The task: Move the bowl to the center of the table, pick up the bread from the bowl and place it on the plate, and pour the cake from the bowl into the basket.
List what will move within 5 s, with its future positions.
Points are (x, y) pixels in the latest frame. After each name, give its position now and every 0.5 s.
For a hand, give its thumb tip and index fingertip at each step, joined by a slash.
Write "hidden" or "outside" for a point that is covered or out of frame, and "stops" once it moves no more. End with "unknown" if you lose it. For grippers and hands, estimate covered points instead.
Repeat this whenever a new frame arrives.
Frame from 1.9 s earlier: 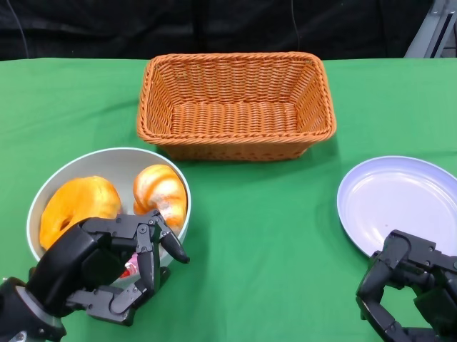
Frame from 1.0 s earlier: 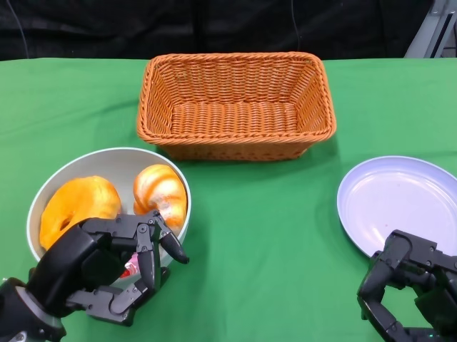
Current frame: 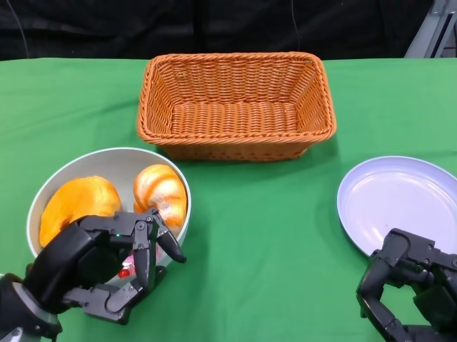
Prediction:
left robot hand: (164, 269)/(184, 260) (153, 252)/(174, 242) (115, 226)/(127, 193) (60, 194)/(74, 127) (52, 194)/(70, 145) (45, 194)/(65, 162) (50, 197)/(69, 171) (37, 189)/(60, 155) (19, 180)/(46, 133) (27, 189)/(33, 156) (35, 198)/(19, 179)

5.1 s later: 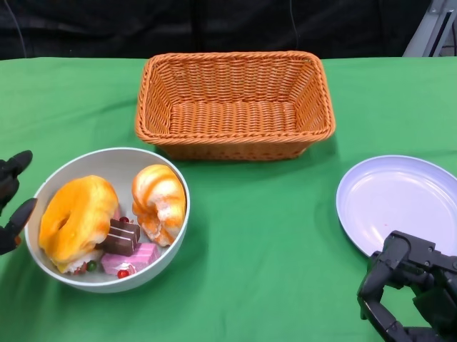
gray bowl: (109, 219) (109, 219) (126, 223) (157, 233) (192, 244) (213, 250) (221, 253) stops
orange ring-shaped bread: (79, 219) (80, 219) (96, 224) (126, 234) (160, 245) (180, 252) (188, 253) (193, 250) (194, 249) (191, 249) (190, 249)
striped croissant bread: (160, 204) (161, 205) (175, 207) (205, 216) (238, 227) (258, 234) (267, 238) (272, 240) stops
chocolate cake slice: (116, 236) (116, 236) (132, 240) (161, 249) (193, 260) (212, 268) (220, 270) stops
magenta cake slice: (131, 260) (131, 260) (147, 264) (177, 273) (209, 285) (227, 293) (234, 296) stops
yellow cake slice: (78, 256) (78, 256) (94, 260) (122, 270) (154, 281) (172, 288) (179, 289) (182, 284) stops
salmon-pink cake slice with berries: (116, 219) (117, 219) (132, 222) (162, 230) (194, 240) (213, 247) (220, 248) stops
left robot hand: (36, 199)/(17, 182) (47, 196)/(44, 171) (59, 193)/(65, 173) (85, 196)/(94, 181) (114, 201)/(127, 189) (133, 204)/(147, 193) (144, 202)/(156, 192) (147, 198)/(161, 186) (139, 194)/(146, 169) (122, 192)/(114, 144) (113, 195)/(99, 136)

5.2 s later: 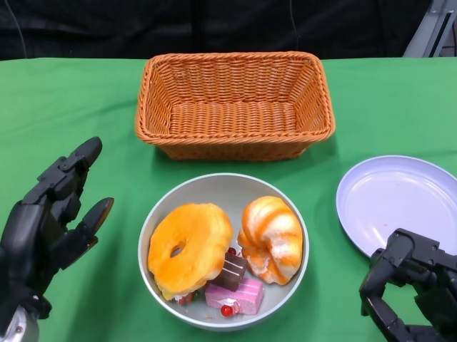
left robot hand: (112, 199)/(99, 139) (97, 204)/(117, 195) (99, 206)/(119, 202) (101, 207)/(119, 205) (103, 207)/(119, 204) (101, 203)/(117, 199) (98, 198)/(112, 193) (99, 197)/(112, 192) (101, 197)/(113, 192) (99, 194)/(111, 189) (99, 194)/(112, 188)
right robot hand: (363, 294)/(364, 314) (380, 289)/(377, 307) (356, 267)/(338, 243) (320, 251)/(286, 193) (268, 255)/(220, 190) (233, 263)/(182, 206) (233, 276)/(182, 226) (231, 286)/(180, 240) (217, 281)/(171, 235) (212, 279)/(173, 239) (208, 278)/(166, 239)

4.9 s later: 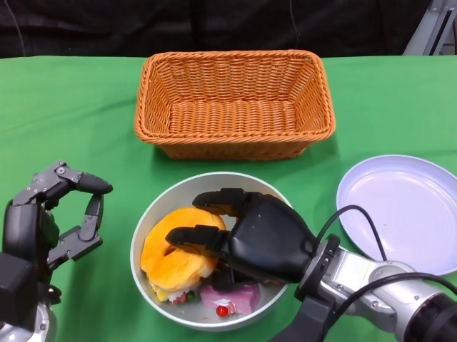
orange ring-shaped bread: (184, 249) (189, 250) (193, 243) (198, 213) (233, 185) (338, 164) (420, 177) (430, 185) (428, 192) (412, 211) (399, 220)
lavender plate: (409, 216) (409, 216) (409, 216) (409, 216) (409, 216) (409, 216) (409, 216) (409, 216) (409, 216) (404, 214) (401, 212)
left robot hand: (99, 194)/(112, 188) (99, 194)/(113, 188) (99, 194)/(113, 189) (101, 194)/(114, 189) (100, 194)/(112, 189) (91, 196)/(103, 190) (81, 196)/(93, 190) stops
right robot hand: (209, 278)/(166, 238) (202, 280)/(171, 244) (200, 274)/(174, 237) (205, 247)/(181, 207) (239, 224)/(218, 175) (333, 201)/(327, 151) (403, 207)/(409, 162) (414, 212)/(420, 171) (416, 215)/(419, 177) (404, 237)/(403, 194) (394, 252)/(390, 197)

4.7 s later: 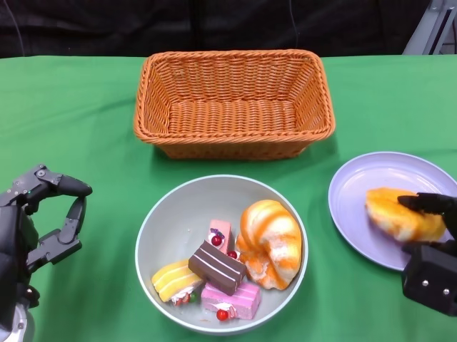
orange ring-shaped bread: (406, 214) (395, 224) stops
left robot hand: (82, 197)/(92, 190) (82, 197)/(93, 190) (86, 198)/(96, 192) (85, 200)/(96, 194) (86, 200)/(97, 195) (89, 200)/(100, 195) (91, 200)/(103, 195) (92, 201)/(104, 196) (95, 201)/(107, 196) (99, 203)/(111, 199) (101, 204)/(112, 199)
right robot hand: (402, 247)/(398, 199) (389, 255)/(384, 195) (378, 239)/(379, 180) (348, 242)/(330, 166) (327, 206)/(301, 140) (308, 188)/(274, 130) (301, 205)/(259, 154) (296, 223)/(247, 177) (292, 240)/(236, 200) (289, 255)/(231, 217) (289, 265)/(228, 228)

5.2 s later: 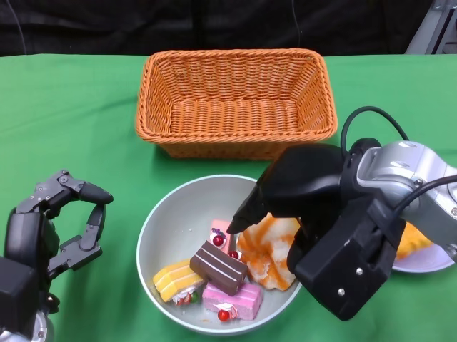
striped croissant bread: (271, 244) (271, 244) (271, 244) (271, 246) (272, 247) (271, 247) (270, 248) (268, 248) (266, 240) (262, 226) (258, 213)
chocolate cake slice: (218, 268) (218, 268) (218, 268) (223, 267) (225, 266) (222, 270) (221, 275) stops
yellow cake slice: (179, 281) (179, 281) (179, 281) (179, 281) (179, 281) (179, 282) (179, 283) (180, 287) stops
left robot hand: (101, 204)/(113, 199) (103, 204)/(114, 199) (103, 203)/(115, 198) (106, 203)/(118, 198) (107, 203)/(119, 198) stops
right robot hand: (289, 268)/(228, 232) (290, 263)/(231, 228) (289, 267)/(232, 238) (286, 269)/(233, 249) (283, 269)/(233, 254) (276, 270)/(228, 257) (266, 270)/(226, 261) (263, 269)/(229, 263) (257, 258)/(226, 253) (249, 241)/(219, 234) (241, 223)/(213, 214)

